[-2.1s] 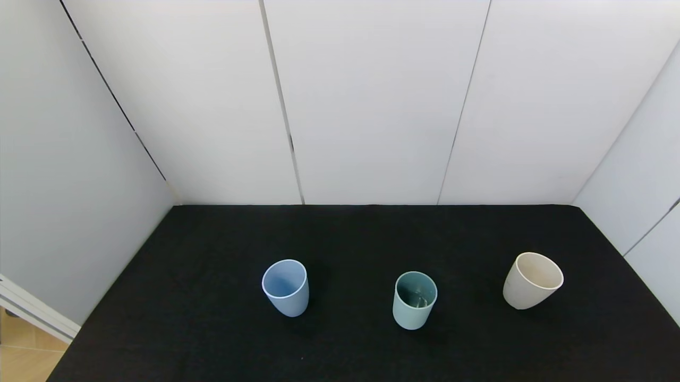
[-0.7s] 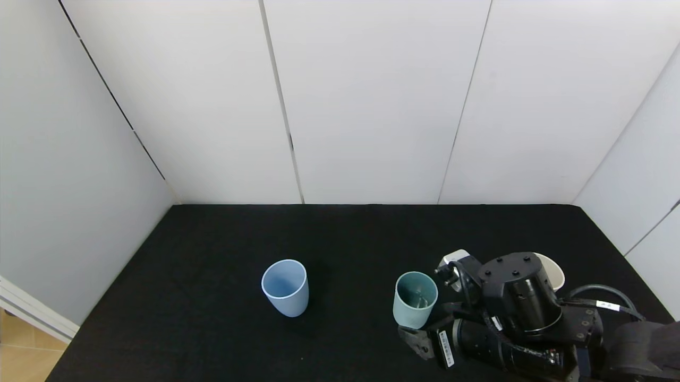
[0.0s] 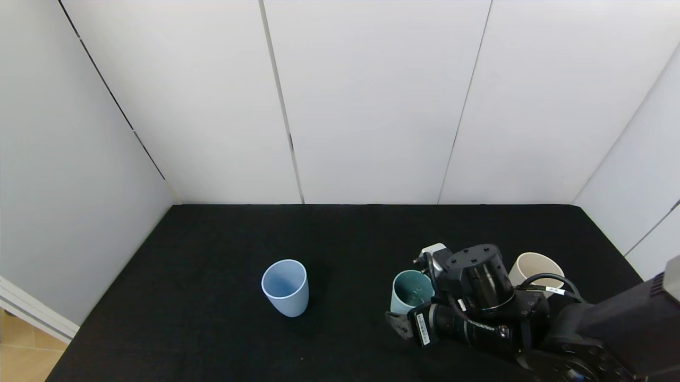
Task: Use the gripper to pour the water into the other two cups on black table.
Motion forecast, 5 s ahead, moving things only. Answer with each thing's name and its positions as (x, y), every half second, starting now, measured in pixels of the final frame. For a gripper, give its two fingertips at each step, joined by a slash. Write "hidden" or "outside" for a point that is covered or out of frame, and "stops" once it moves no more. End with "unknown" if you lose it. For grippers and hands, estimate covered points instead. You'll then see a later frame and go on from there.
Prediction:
teal cup: (411, 298) (413, 297) (416, 296) (429, 284) (461, 251) (504, 225) (576, 233) (609, 256) (612, 273) (608, 272) (600, 268)
robot's right gripper: (390, 314)/(431, 296) (388, 305)/(428, 289) (391, 297)/(431, 282) (399, 292)/(429, 282) (412, 267)/(444, 258) (484, 218)/(519, 213) (555, 236)/(595, 224) (587, 260)/(627, 241) (592, 281)/(625, 254) (594, 285)/(620, 253) (584, 284)/(606, 251)

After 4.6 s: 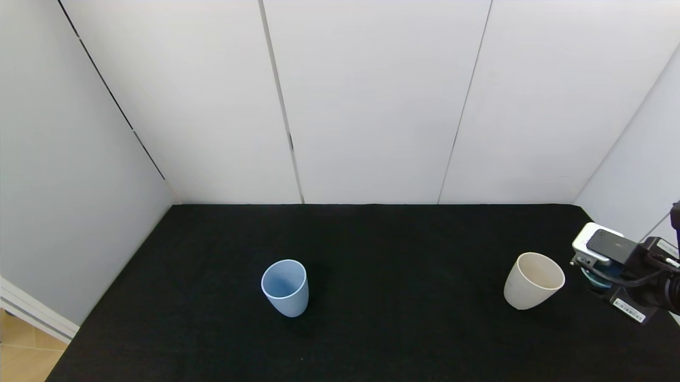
teal cup: (607, 272) (599, 267) (591, 263) (591, 253) (591, 246) (590, 242) (588, 238) (583, 237) (580, 237) (554, 232) (505, 220)
robot's right gripper: (593, 285)/(618, 252) (584, 284)/(604, 250) (579, 280)/(591, 244) (585, 270)/(593, 233) (592, 261)/(594, 223) (596, 257)/(594, 219) (595, 250)/(592, 212) (590, 250)/(587, 211) (589, 251)/(590, 212) (553, 252)/(570, 216) (489, 233)/(508, 195)

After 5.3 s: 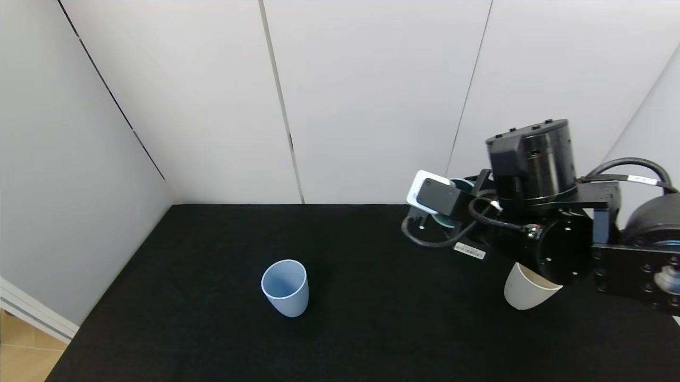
teal cup: (460, 207) (385, 211) (343, 219) (332, 223) (324, 223) (324, 221) (321, 206) (318, 203) (318, 212) (328, 236) (351, 263)
robot's right gripper: (446, 223)/(465, 185) (380, 222)/(395, 184) (339, 224)/(345, 187) (322, 236)/(320, 200) (317, 239)/(308, 205) (323, 242)/(309, 211) (318, 220)/(300, 190) (316, 220)/(296, 192) (311, 220)/(294, 191) (318, 256)/(316, 220) (338, 280)/(358, 244)

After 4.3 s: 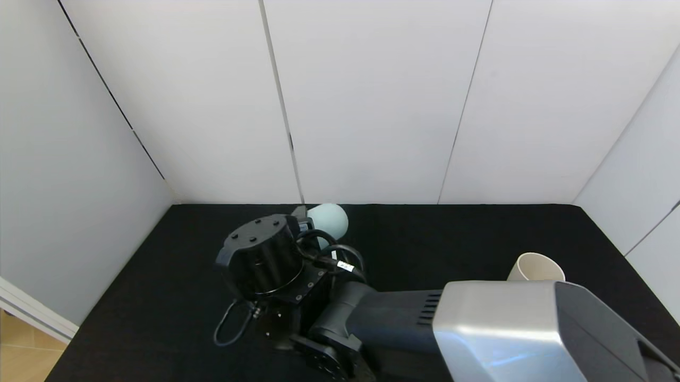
teal cup: (321, 227) (343, 254) (365, 280) (384, 300) (394, 304) (404, 308) (410, 311) stops
robot's right gripper: (311, 243)/(303, 210) (335, 271)/(349, 234) (354, 297)/(384, 266) (370, 299)/(405, 276) (388, 300)/(421, 283) (391, 313)/(422, 298) (391, 320)/(424, 303) (389, 301)/(431, 281) (409, 276)/(459, 254) (515, 285)/(577, 255) (661, 356)/outside

